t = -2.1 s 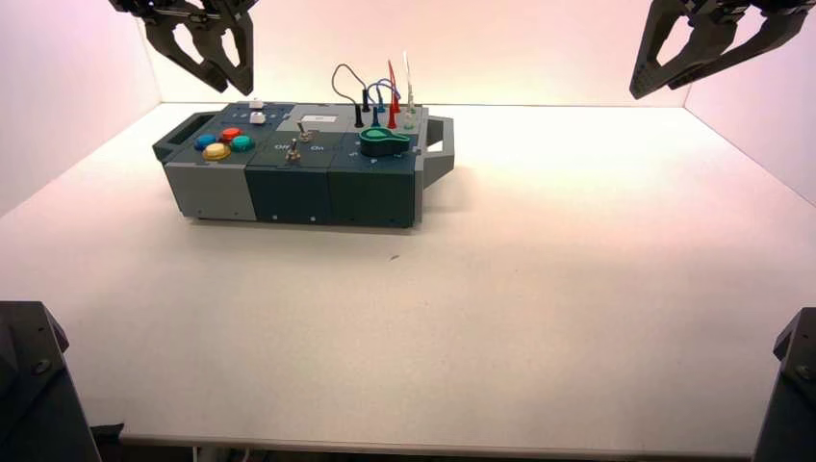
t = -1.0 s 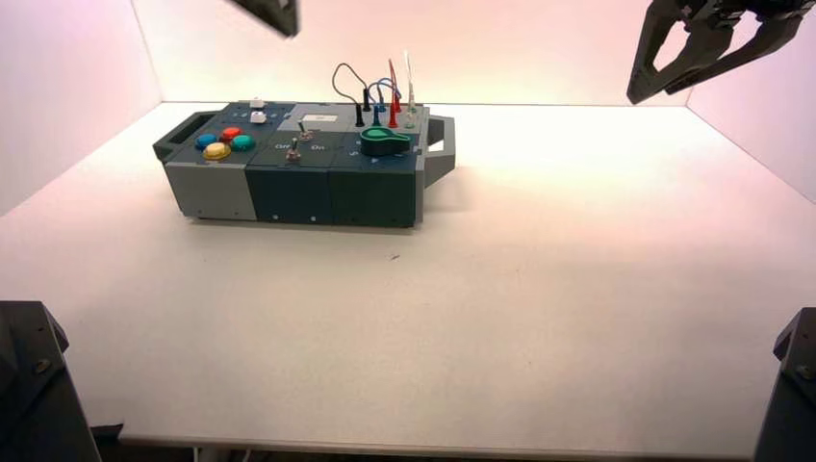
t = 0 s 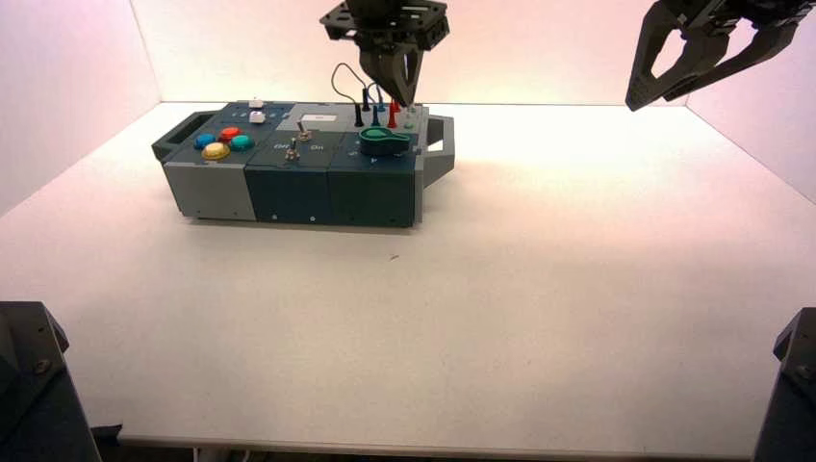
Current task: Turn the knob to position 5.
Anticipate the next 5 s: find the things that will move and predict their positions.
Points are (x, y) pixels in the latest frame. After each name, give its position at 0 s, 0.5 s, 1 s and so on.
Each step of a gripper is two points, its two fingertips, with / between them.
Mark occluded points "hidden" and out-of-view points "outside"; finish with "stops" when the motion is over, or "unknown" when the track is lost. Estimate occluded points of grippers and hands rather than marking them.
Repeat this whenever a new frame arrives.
left gripper: (404, 107)/(409, 107) (411, 139)/(416, 139) (402, 157)/(407, 157) (388, 167)/(393, 167) (379, 164)/(384, 164) (370, 154)/(375, 154) (360, 152)/(365, 152) (350, 149)/(355, 149) (332, 128)/(341, 129) (311, 102)/(325, 104) (291, 77)/(309, 80)

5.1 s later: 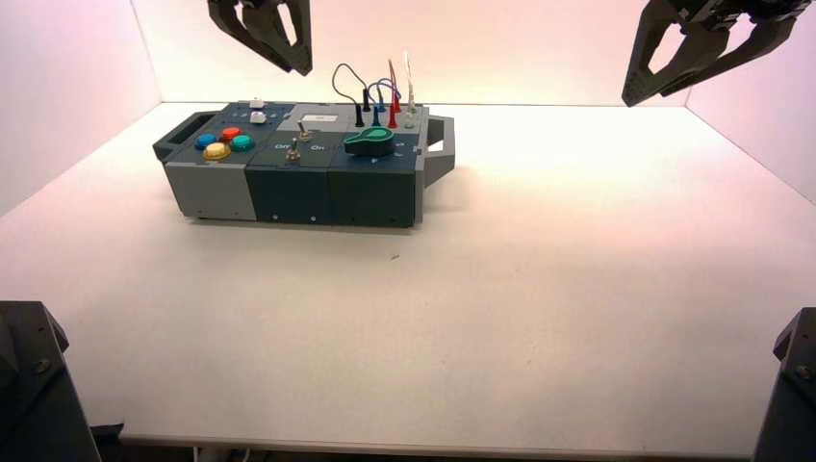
left gripper: (287, 71)/(306, 75) (308, 103)/(322, 106) (329, 135)/(337, 136) (345, 156)/(350, 156) (353, 159)/(358, 159) (353, 160)/(358, 160) (349, 160)/(354, 160) (344, 161)/(349, 161) (335, 145)/(340, 145) (324, 102)/(329, 101) (330, 92)/(335, 91)

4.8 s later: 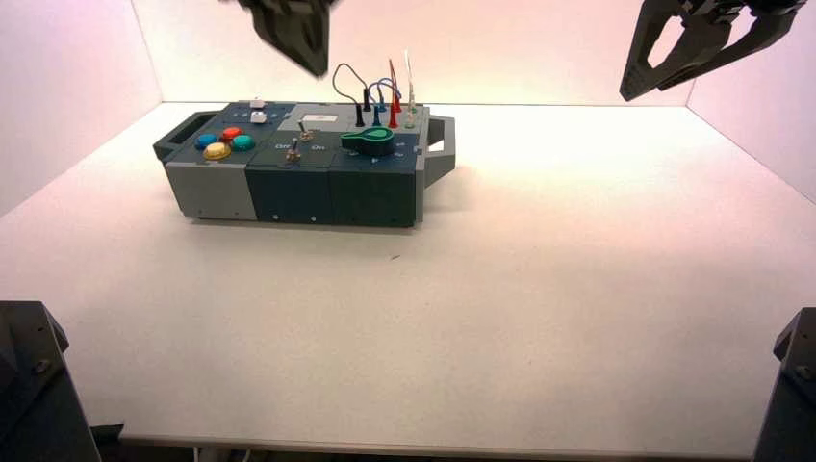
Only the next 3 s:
left gripper: (318, 77)/(323, 75) (348, 115)/(353, 114) (349, 135)/(354, 135) (344, 142)/(349, 142) (342, 145)/(347, 145) outside (233, 79)/(260, 83)

